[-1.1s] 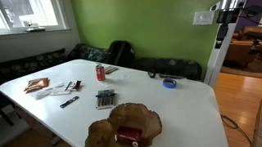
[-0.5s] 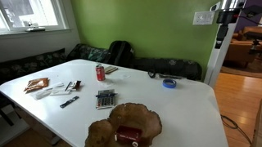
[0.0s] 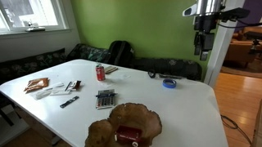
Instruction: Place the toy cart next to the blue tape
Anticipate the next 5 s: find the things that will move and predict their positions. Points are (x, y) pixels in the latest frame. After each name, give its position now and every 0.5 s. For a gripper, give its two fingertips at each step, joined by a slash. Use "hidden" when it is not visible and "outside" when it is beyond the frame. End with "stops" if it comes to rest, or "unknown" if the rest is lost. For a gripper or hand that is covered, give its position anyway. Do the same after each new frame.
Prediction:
red toy cart: (128, 136) (128, 136) (128, 136) (128, 136) (128, 136) (128, 136) (128, 136) (127, 135) (114, 117) (134, 81) (139, 78)
gripper: (197, 55)/(203, 60) (170, 67)/(181, 78) (159, 73)/(164, 84) (134, 94)/(127, 104) (136, 100)/(127, 110) (141, 113)/(133, 125) (135, 123)/(130, 130) (130, 128)/(129, 129) (117, 113)/(116, 114) (138, 81)/(137, 81) (142, 78)/(141, 78)

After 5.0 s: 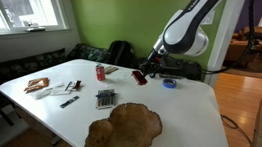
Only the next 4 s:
red toy cart: (139, 78) (152, 74) (149, 76) (146, 75) (149, 77) (151, 79) (153, 80) stops
gripper: (142, 78)/(141, 78) (157, 72)/(157, 72) (152, 76)/(151, 76) (150, 75)/(150, 75) (155, 77)/(155, 77) (156, 79)/(155, 79) (156, 80)/(155, 80) stops

